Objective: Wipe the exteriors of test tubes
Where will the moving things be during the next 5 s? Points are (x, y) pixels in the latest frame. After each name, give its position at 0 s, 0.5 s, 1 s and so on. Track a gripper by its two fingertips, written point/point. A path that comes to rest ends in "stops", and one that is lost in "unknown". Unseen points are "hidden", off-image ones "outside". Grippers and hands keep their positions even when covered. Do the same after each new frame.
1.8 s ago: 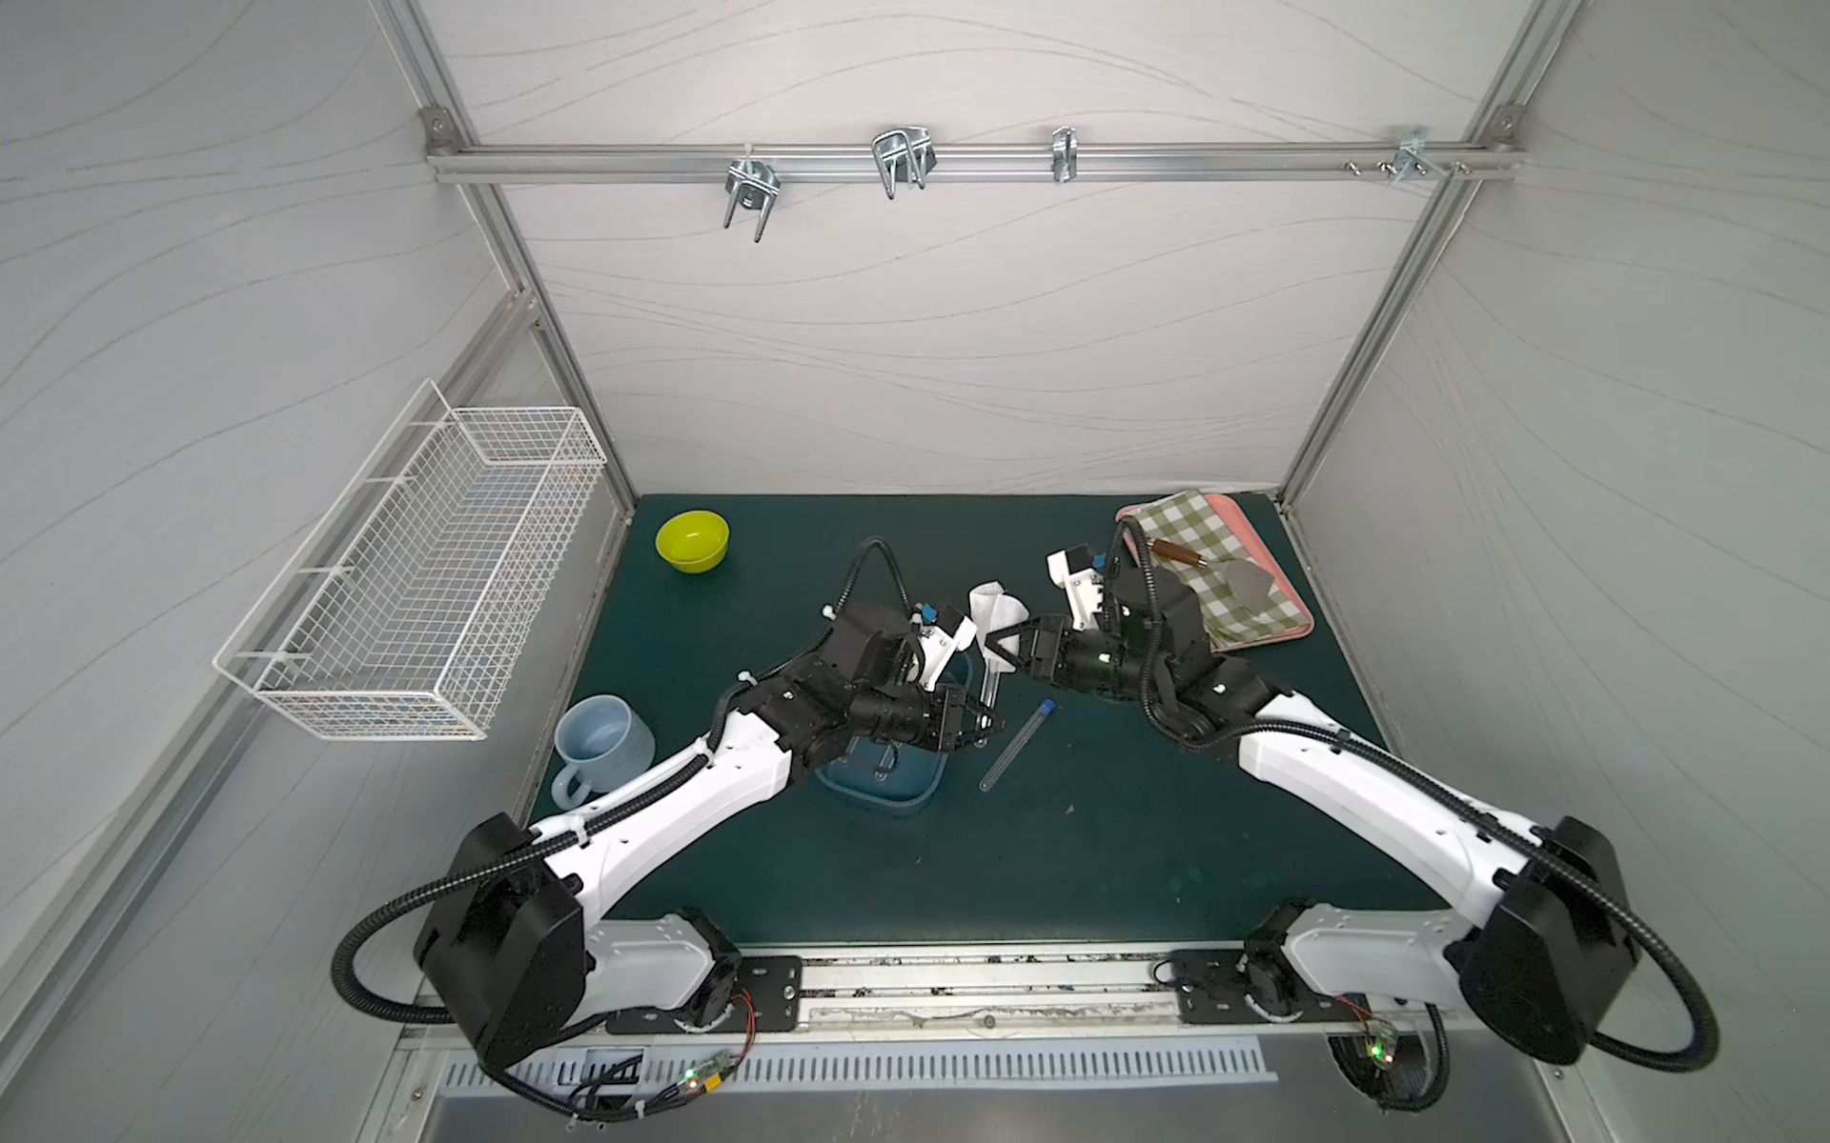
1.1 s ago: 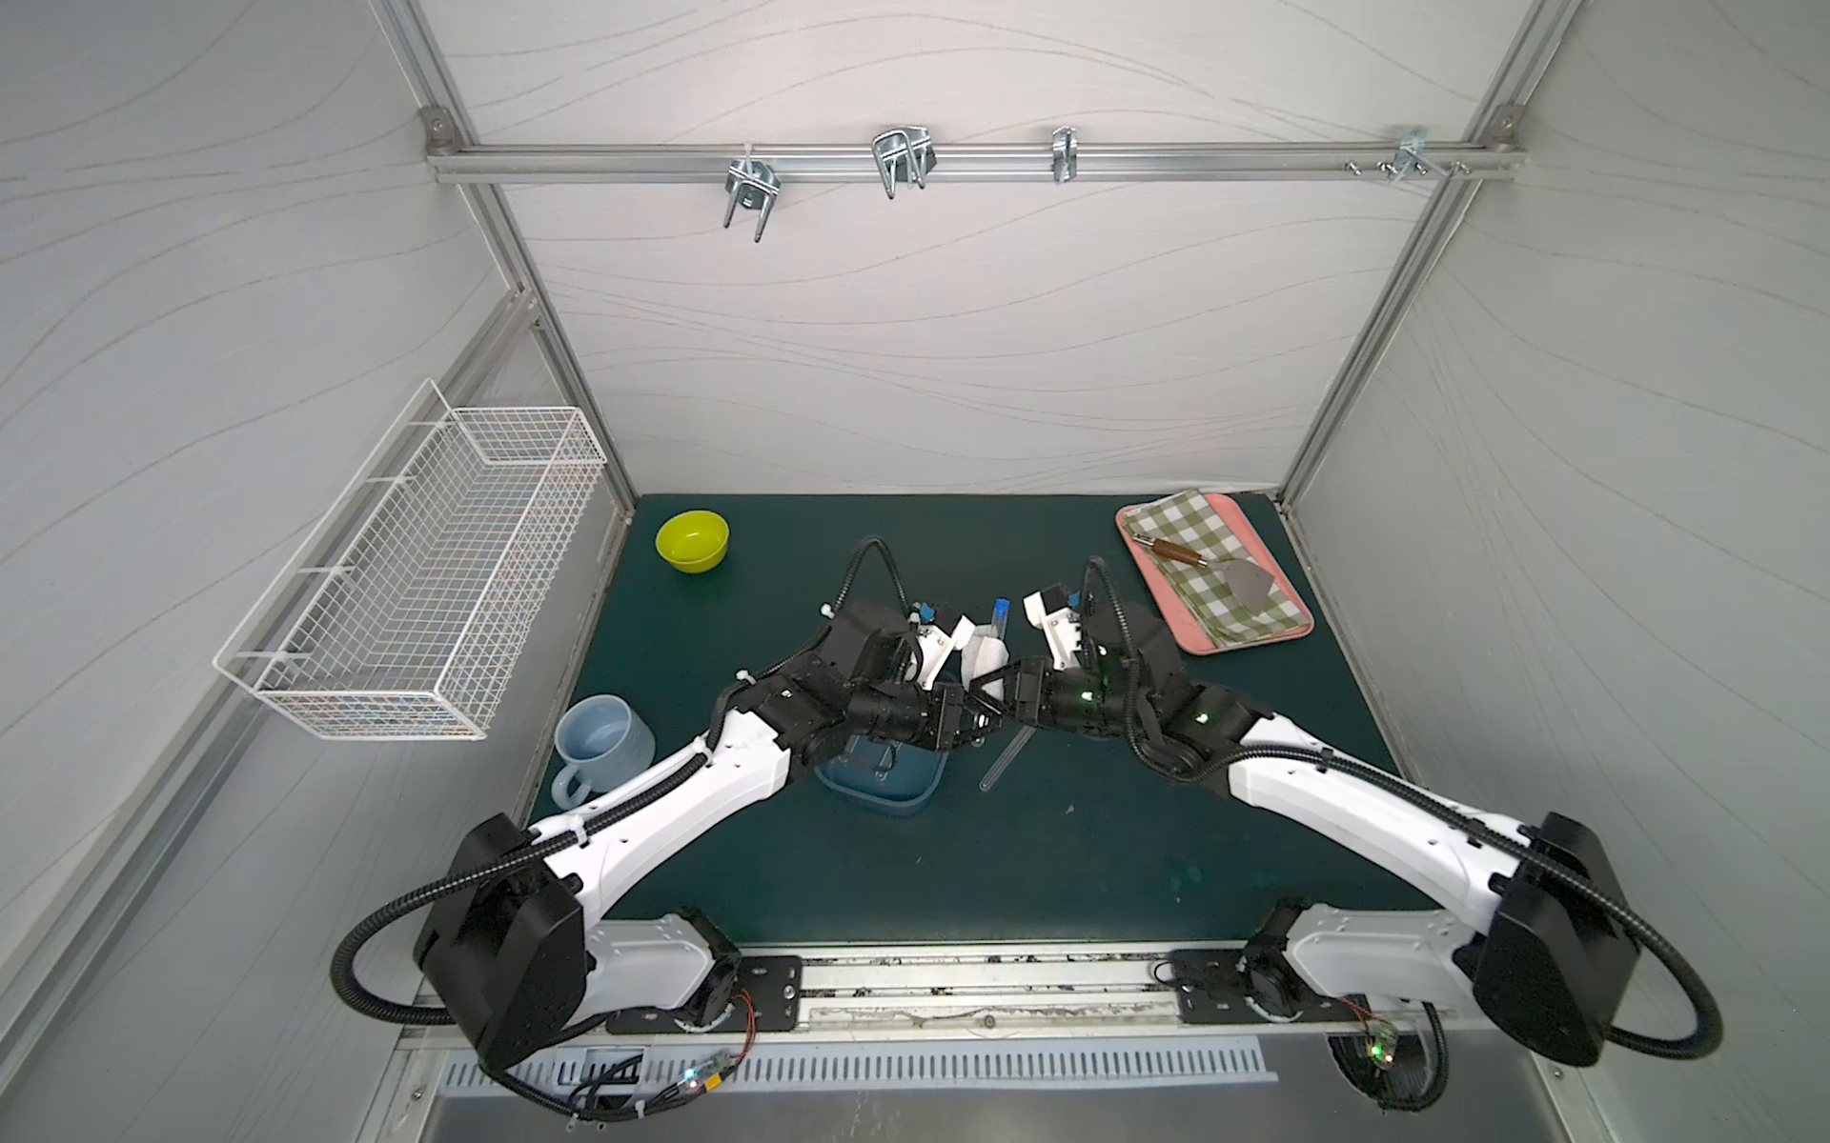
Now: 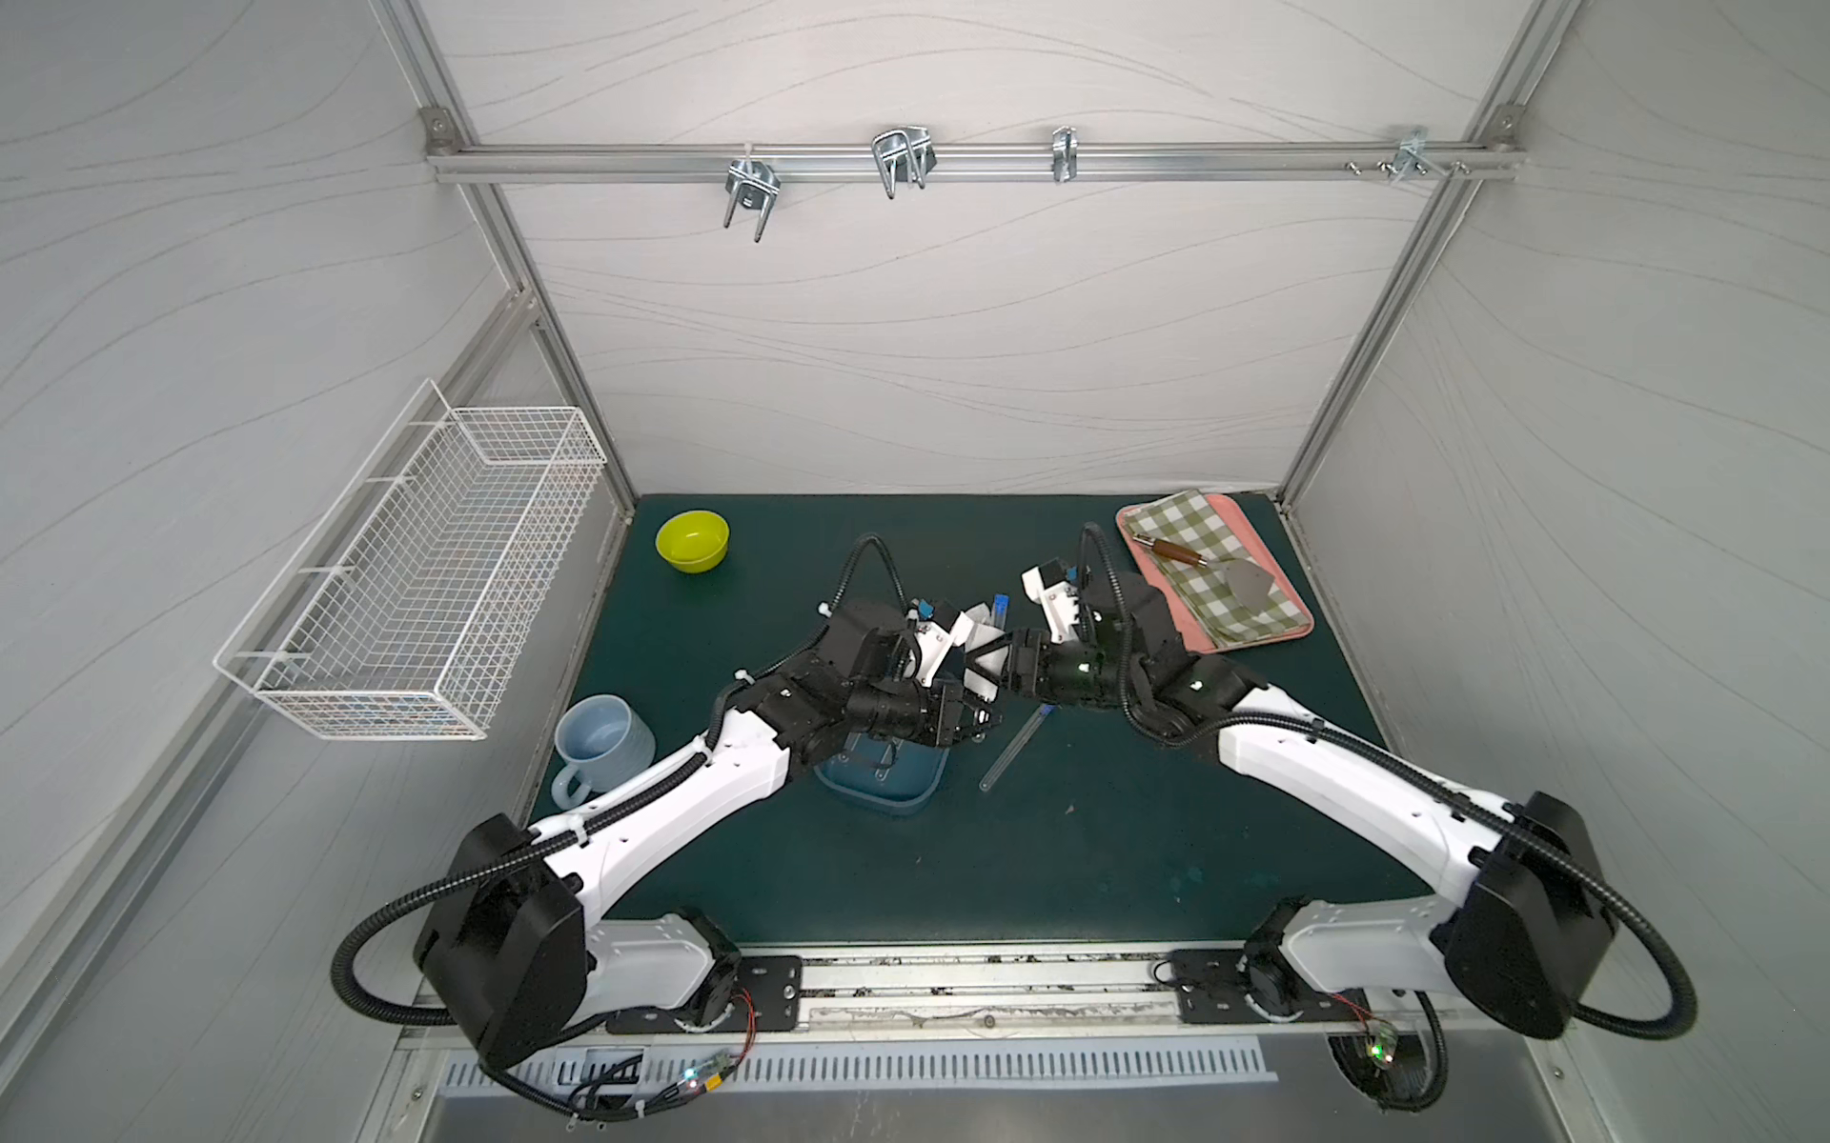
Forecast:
white wipe: (984, 654) (984, 666) (986, 636) (989, 606) (981, 674) (995, 626) (989, 680) (996, 649) (1002, 618) (997, 628) (989, 649)
right gripper: (966, 654)/(966, 666) (984, 652)/(984, 663) (984, 624)/(984, 636) (984, 597)/(984, 609) (964, 672)/(964, 683) (984, 620)/(984, 632) (972, 672)/(972, 683) (980, 642)/(980, 653) (988, 612)/(988, 623) (984, 622)/(984, 634) (978, 643)/(978, 654)

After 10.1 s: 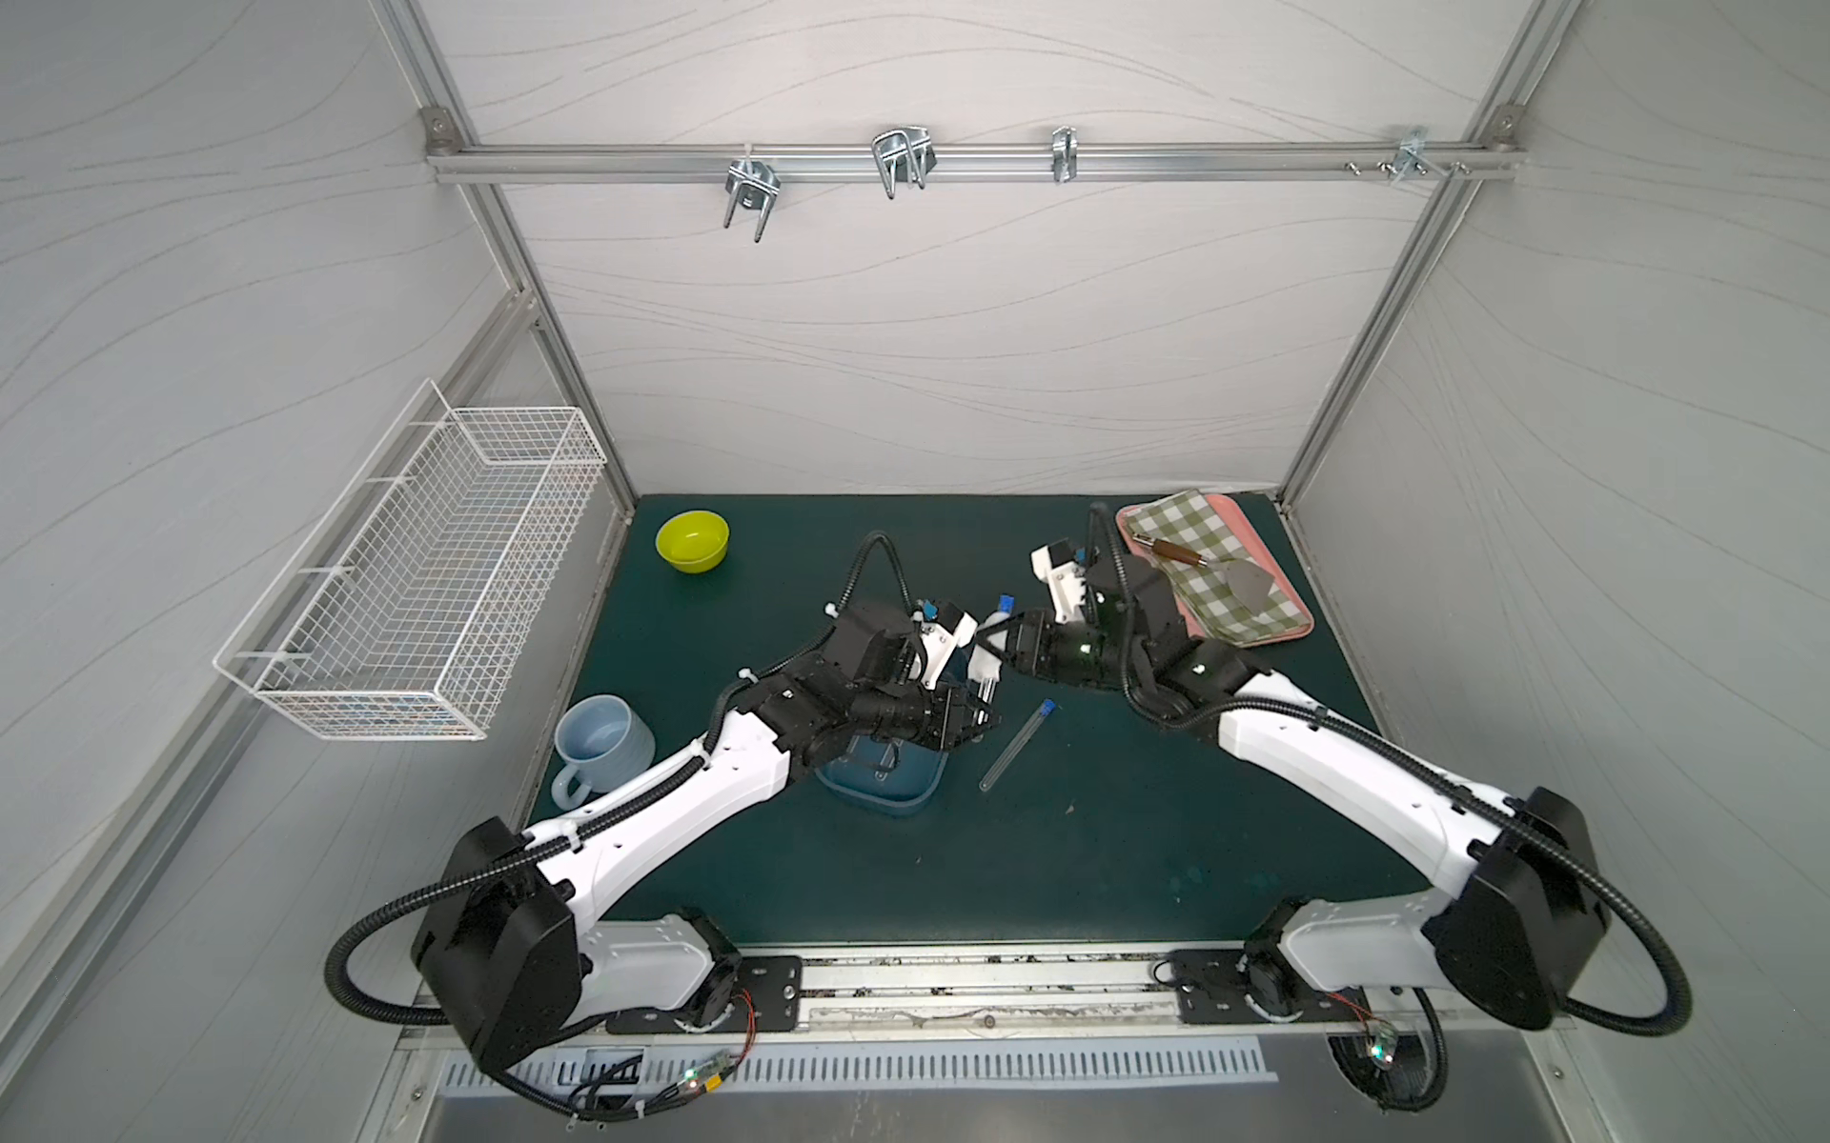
blue-capped test tube: (992, 660) (992, 657) (992, 655) (994, 652) (990, 649) (1005, 634) (1003, 663) (984, 700) stops
white wipe: (989, 646) (985, 659) (981, 672) (987, 641) (979, 674) (990, 658) (989, 683) (970, 721) stops
left gripper: (989, 714)/(987, 729) (989, 712)/(987, 726) (989, 709)/(987, 723) (989, 708)/(986, 722) (988, 704)/(985, 718) (984, 691)/(981, 710) (966, 661)/(965, 684) (975, 644)/(975, 662) stops
right gripper: (978, 629)/(978, 640) (970, 644)/(970, 656) (962, 660)/(962, 671) (974, 627)/(974, 638) (960, 663)/(960, 674) (976, 646)/(976, 657) (976, 672)/(978, 684) (959, 711)/(961, 722) stops

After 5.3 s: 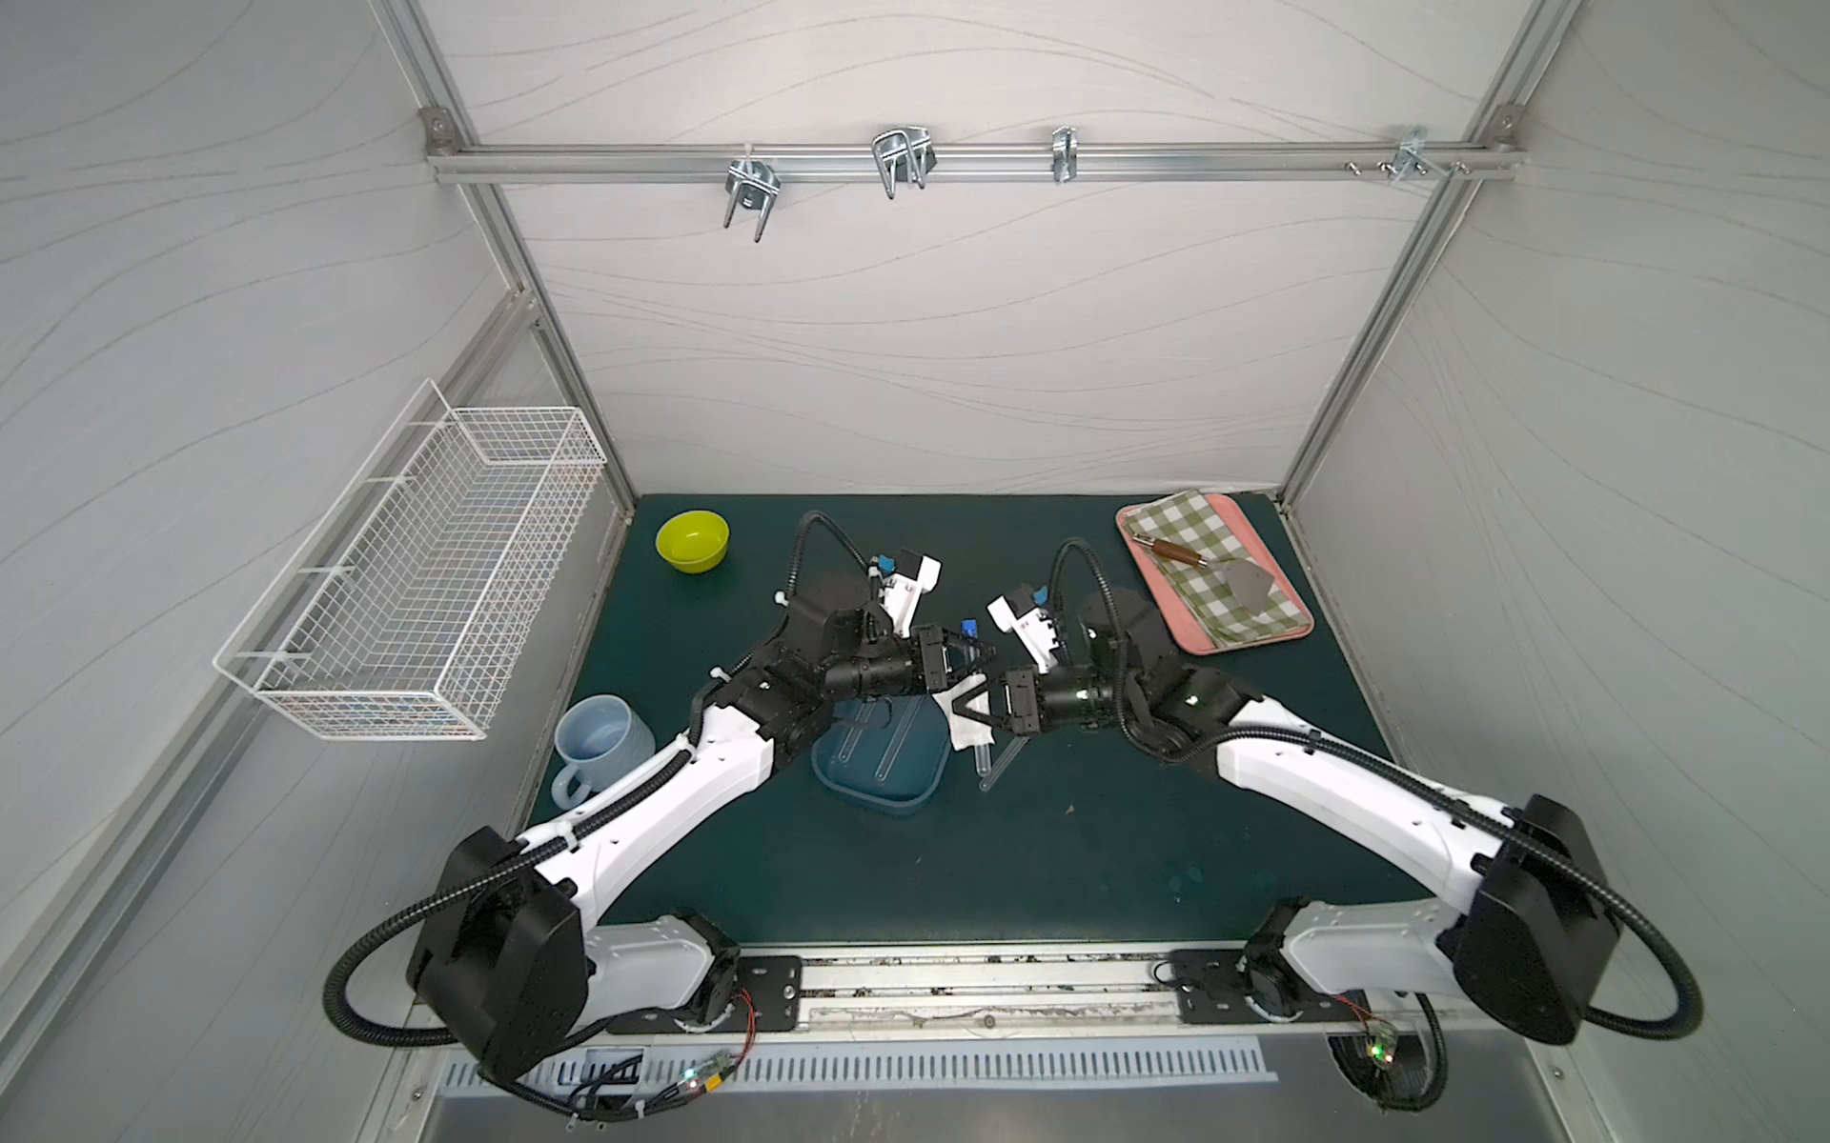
blue-capped test tube: (978, 697) (977, 700) (973, 696) (974, 691) (971, 690) (967, 689) (961, 692) (926, 660) (904, 709) (902, 717) (900, 726)
white wipe: (964, 712) (963, 729) (961, 708) (960, 702) (956, 699) (953, 695) (964, 752) (995, 797) (1052, 766) (1067, 768) (1083, 770)
left gripper: (978, 646)/(978, 660) (977, 648)/(977, 662) (975, 645)/(975, 659) (974, 640)/(974, 654) (971, 639)/(971, 653) (967, 637)/(967, 652) (964, 646)/(964, 660) (932, 609)/(932, 623) (924, 657)/(915, 669) (929, 666)/(919, 675) (935, 674)/(923, 682)
right gripper: (952, 700)/(955, 712) (949, 720)/(952, 731) (947, 694)/(950, 705) (948, 691)/(951, 702) (942, 686)/(945, 697) (936, 681)/(939, 692) (946, 743)/(949, 754) (978, 786)/(981, 797) (1041, 752)/(1044, 763) (1057, 753)/(1060, 765) (1073, 755)/(1076, 767)

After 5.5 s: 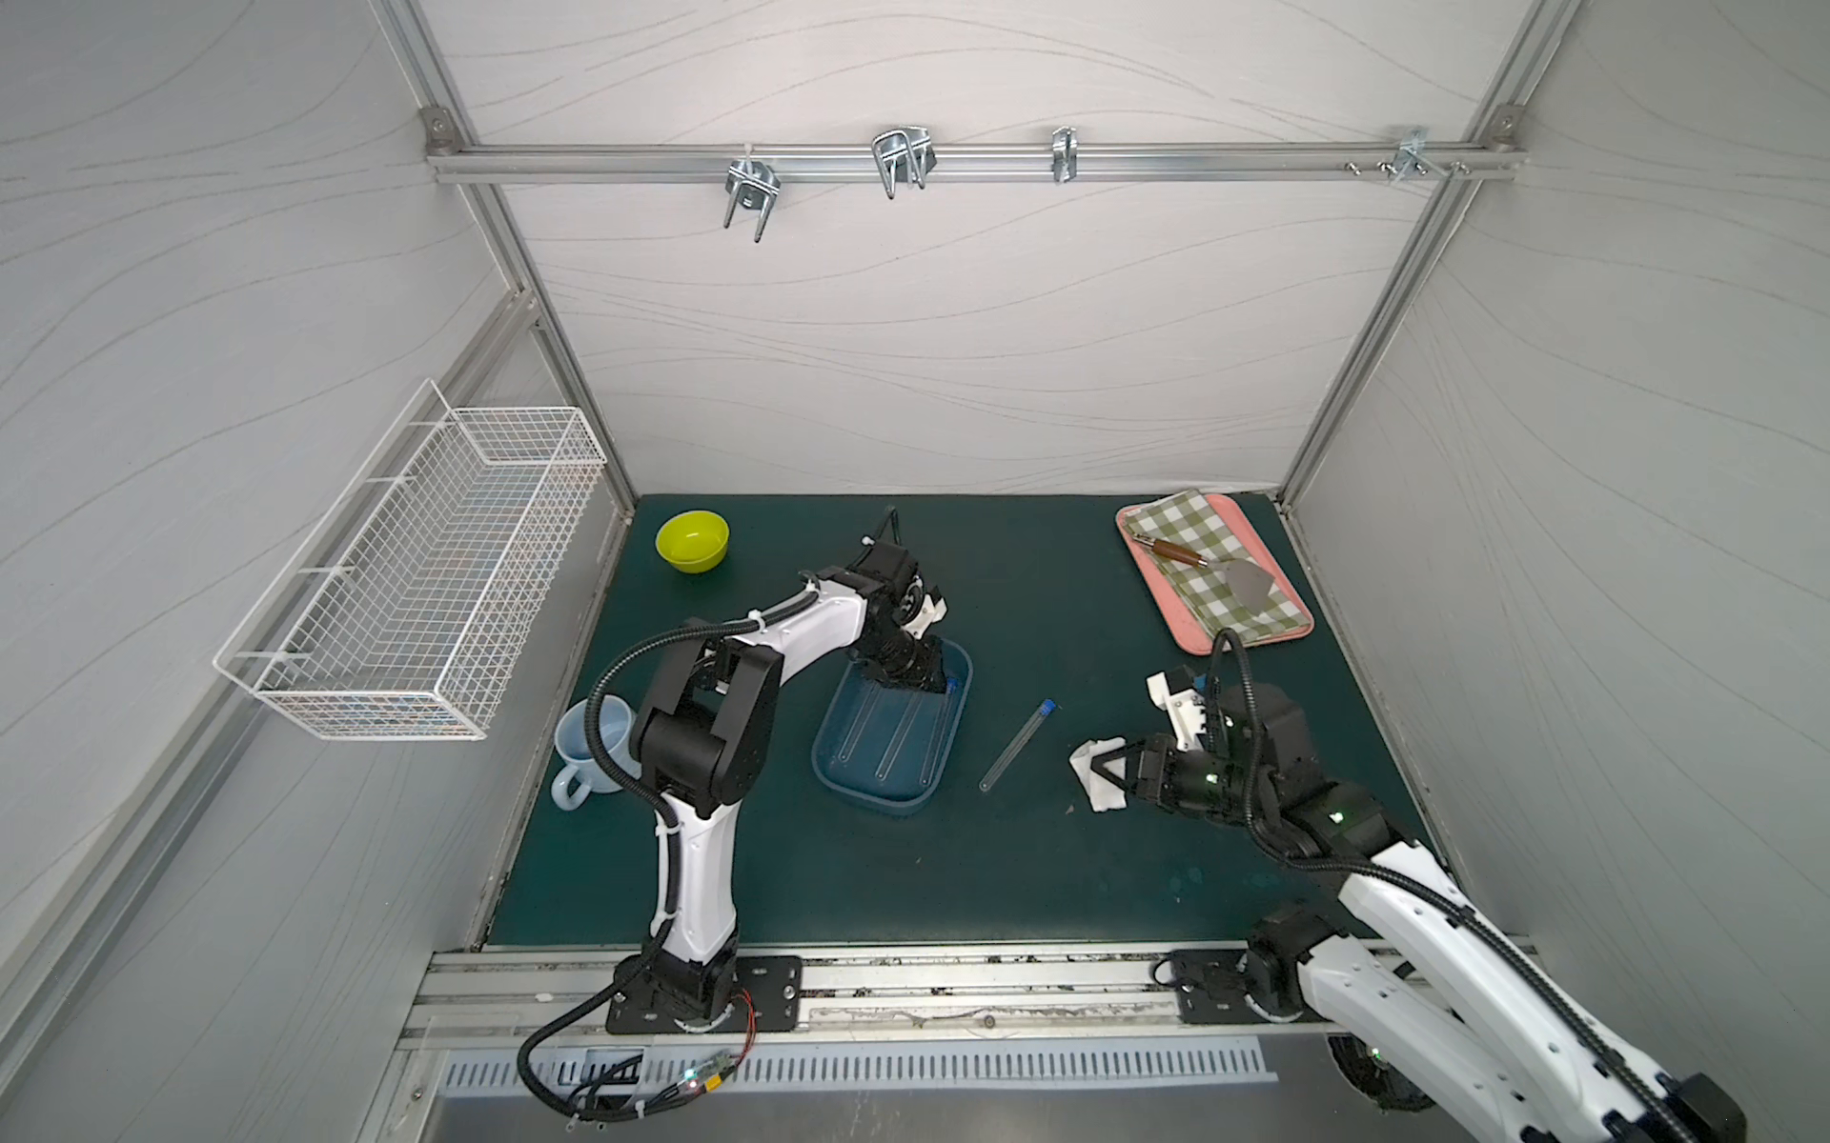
blue-capped test tube: (1015, 746) (1015, 746) (1015, 746) (1015, 746) (1015, 746) (1015, 746) (1015, 746) (1022, 750) (1028, 727) (1032, 694) (1037, 676)
white wipe: (1098, 772) (1105, 736) (1159, 741) stops
left gripper: (941, 683)/(926, 689) (940, 632)/(927, 650) (926, 669)/(918, 689) (924, 677)/(916, 697) (914, 703)/(909, 723) (911, 717)/(905, 735) (911, 723)/(905, 740) (912, 723)/(906, 740) (929, 727)/(924, 746) (977, 732)/(971, 752) (1030, 726)/(1021, 746)
right gripper: (1089, 757)/(1092, 769) (1099, 715)/(1102, 726) (1157, 716)/(1164, 729) (1168, 706)/(1184, 728) (1044, 698)/(1070, 715) (1029, 704)/(1057, 717) (1024, 709)/(1050, 721) (1024, 714)/(1040, 721) (1026, 689)/(1041, 694) (1031, 652)/(1044, 659) (1040, 632)/(1051, 640)

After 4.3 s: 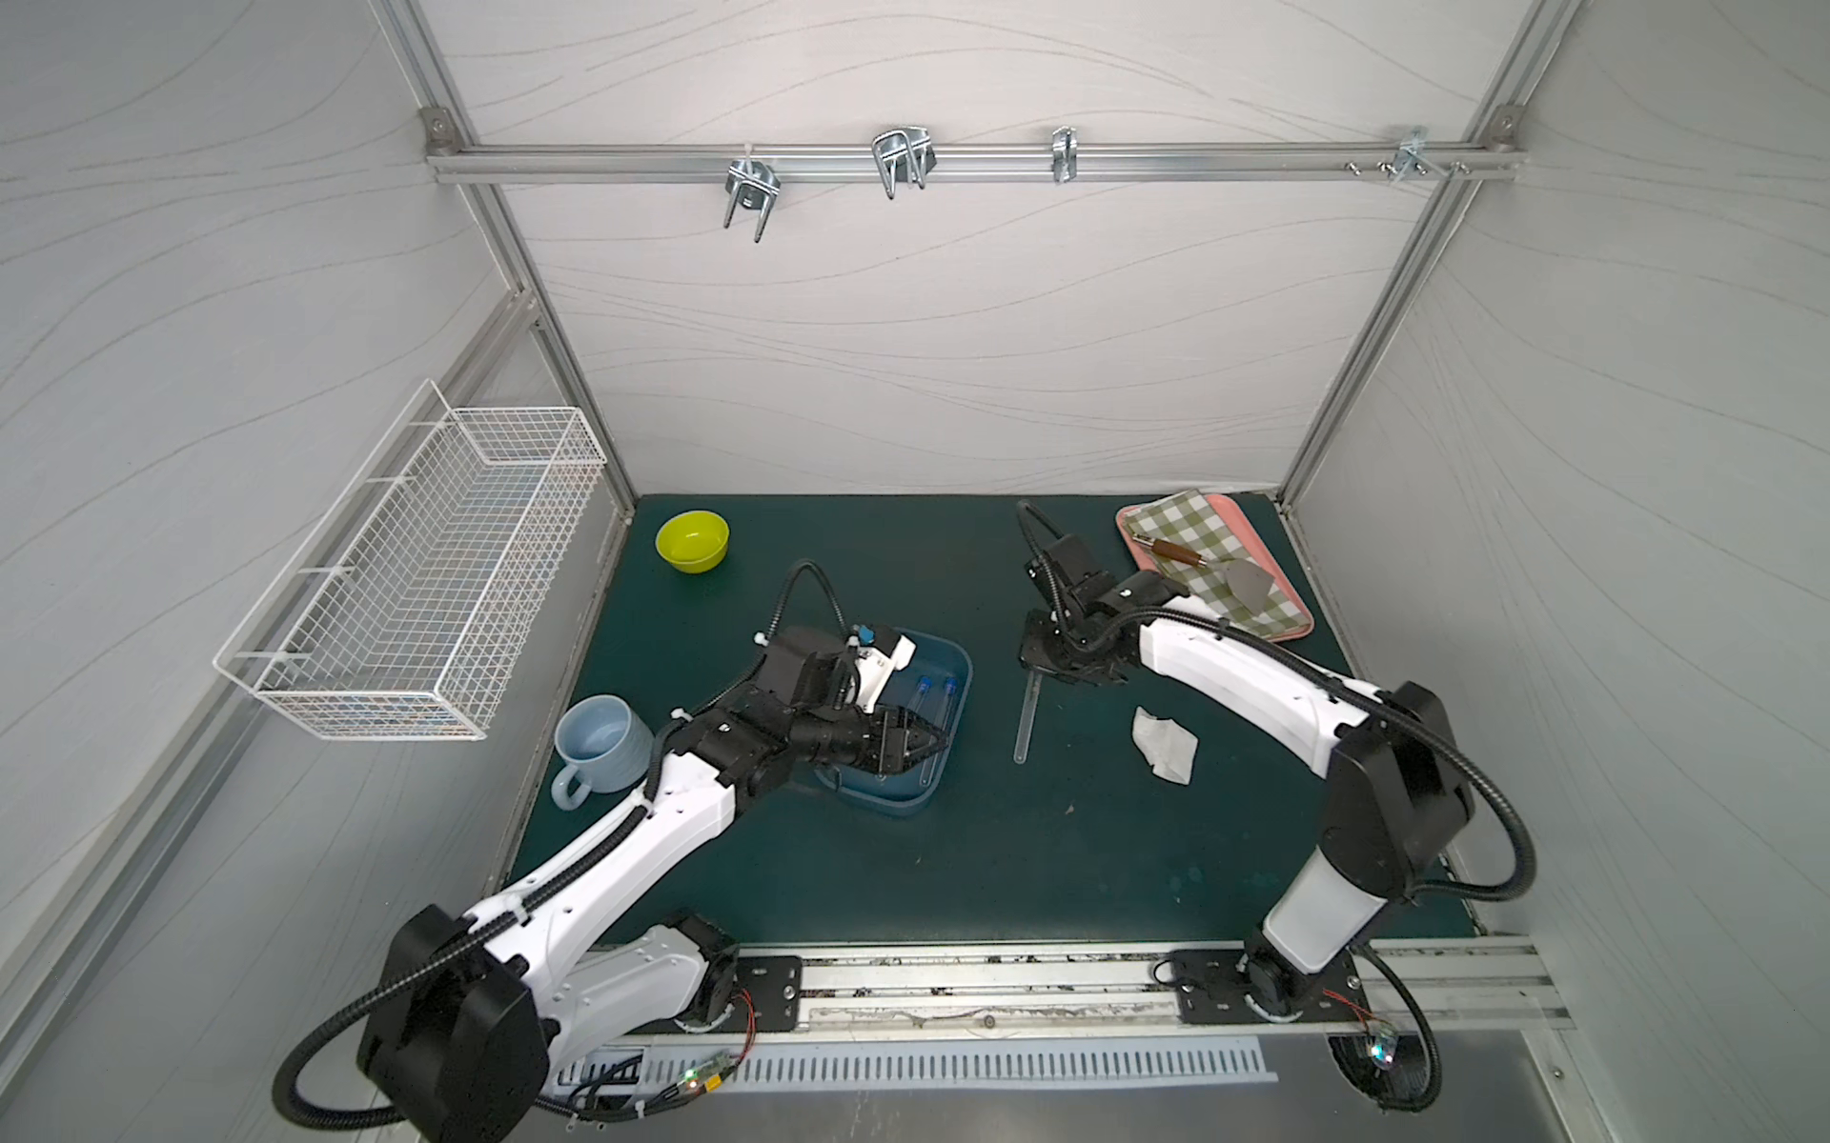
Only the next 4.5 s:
blue-capped test tube: (1029, 706) (1035, 677) (1040, 675) (1041, 674) (1035, 669) (1013, 659) (992, 660) stops
white wipe: (1164, 746) (1164, 746) (1164, 746) (1164, 746) (1164, 746) (1164, 746) (1164, 746) (1158, 737) (1149, 721) (1120, 672)
left gripper: (946, 732)/(941, 752) (1024, 732)/(1015, 752) (1039, 719)/(1030, 739) (1043, 720)/(1037, 733) (1034, 722)/(1028, 733) (1010, 718)/(1005, 731) (988, 720)/(982, 732) (981, 725)/(975, 736) (981, 728)/(975, 739) (997, 717)/(991, 731)
right gripper: (1026, 666)/(1041, 672) (1038, 632)/(1049, 640) (1043, 632)/(1054, 640) (1044, 632)/(1057, 642) (1091, 603)/(1106, 622) (1124, 661)/(1147, 684) (1129, 719)/(1156, 735) (1130, 714)/(1151, 724) (1132, 694)/(1143, 703) (1110, 648)/(1116, 659)

